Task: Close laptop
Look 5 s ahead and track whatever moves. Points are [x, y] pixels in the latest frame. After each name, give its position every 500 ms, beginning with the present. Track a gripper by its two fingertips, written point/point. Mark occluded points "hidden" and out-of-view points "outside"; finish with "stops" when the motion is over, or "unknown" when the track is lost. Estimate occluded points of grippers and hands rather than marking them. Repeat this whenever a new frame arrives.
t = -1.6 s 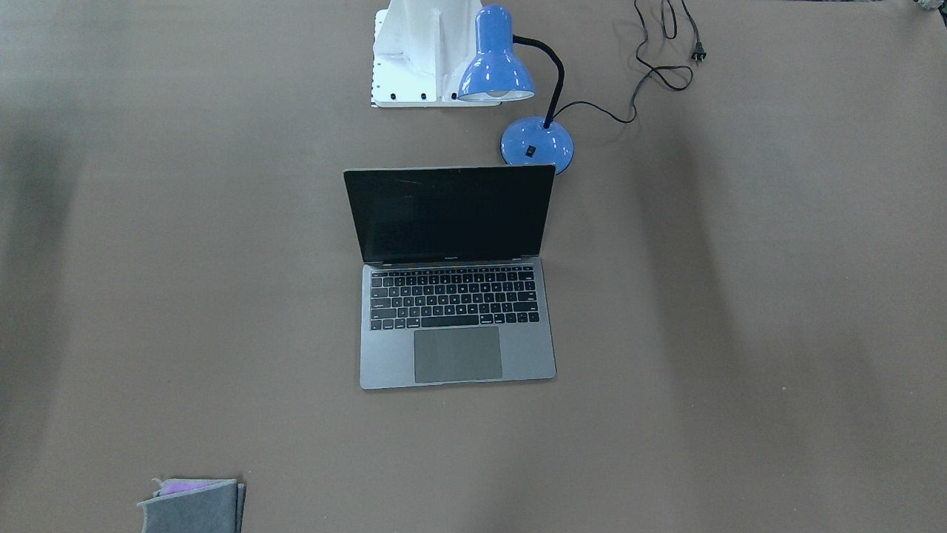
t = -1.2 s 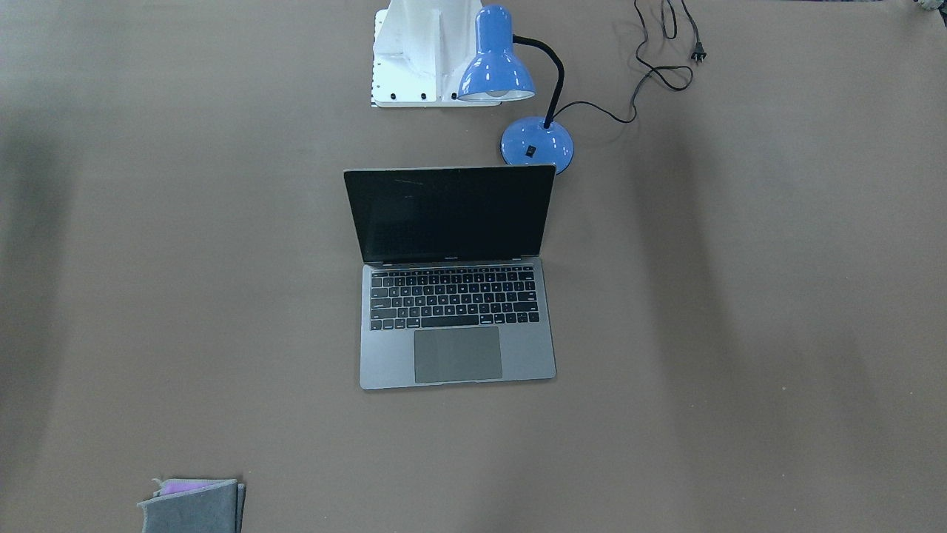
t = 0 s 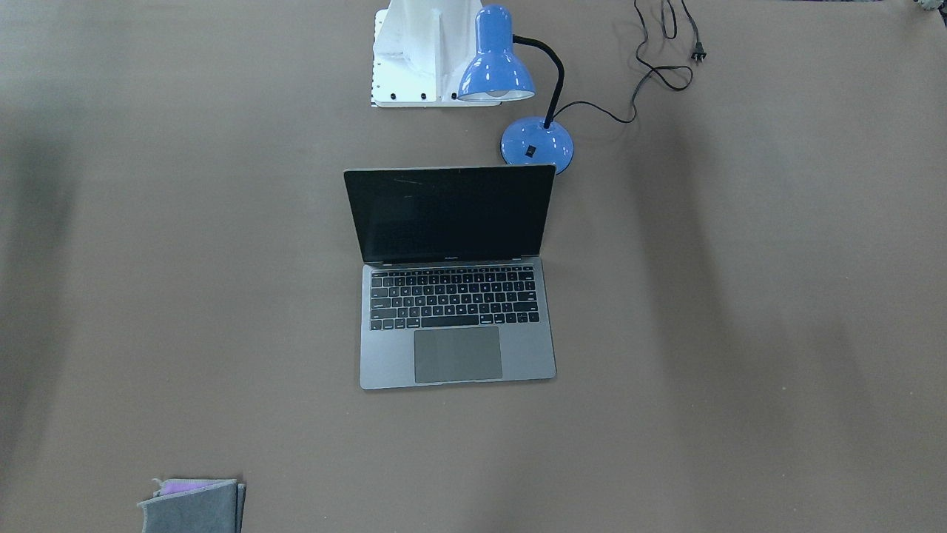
silver laptop: [453, 275] [453, 275] [453, 275] [453, 275] [453, 275] [453, 275] [453, 276] [453, 280] [453, 284] [454, 303] [455, 317]
robot's left gripper: outside outside [896, 177]/[849, 170] [714, 176]/[695, 173] [622, 156]/[622, 156] [577, 165]/[577, 165] [561, 165]/[561, 165] [550, 158]/[550, 158] [543, 160]/[543, 160] [550, 220]/[550, 220] [563, 291]/[563, 291]
robot's right gripper: outside outside [147, 223]/[95, 233] [279, 166]/[269, 169] [344, 141]/[344, 141] [365, 157]/[365, 157] [368, 169]/[368, 169] [367, 172]/[367, 172] [360, 191]/[360, 191] [359, 217]/[359, 217] [368, 265]/[368, 265]

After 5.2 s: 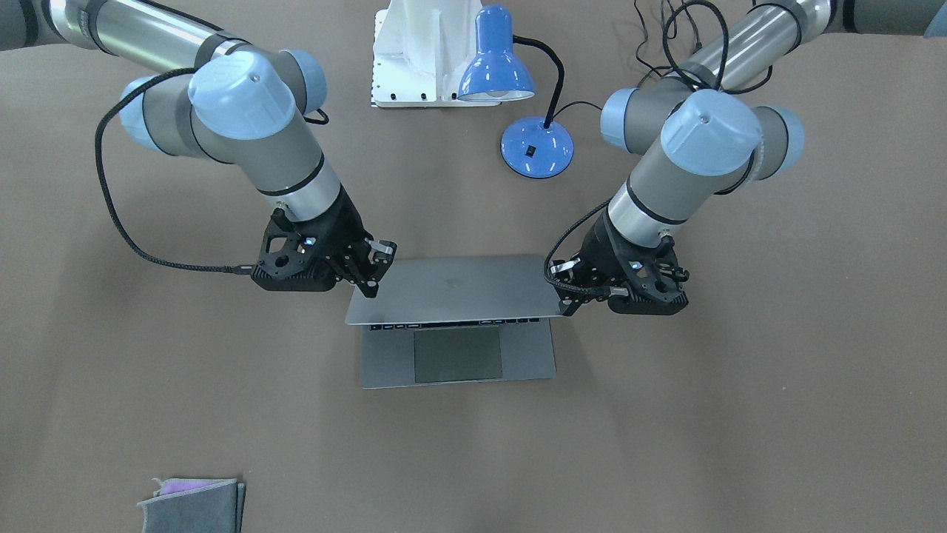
robot's left gripper: [565, 312]/[565, 312] [559, 358]/[559, 358] [558, 369]/[558, 369] [550, 367]/[550, 367] [560, 382]/[560, 382] [576, 361]/[576, 361] [776, 315]/[750, 311] outside/[938, 217] outside outside outside
robot's right gripper: [374, 291]/[374, 291] [387, 342]/[387, 342] [387, 359]/[387, 359] [387, 359]/[387, 359] [392, 358]/[392, 358] [357, 373]/[356, 372] [132, 376]/[105, 376] outside outside outside outside

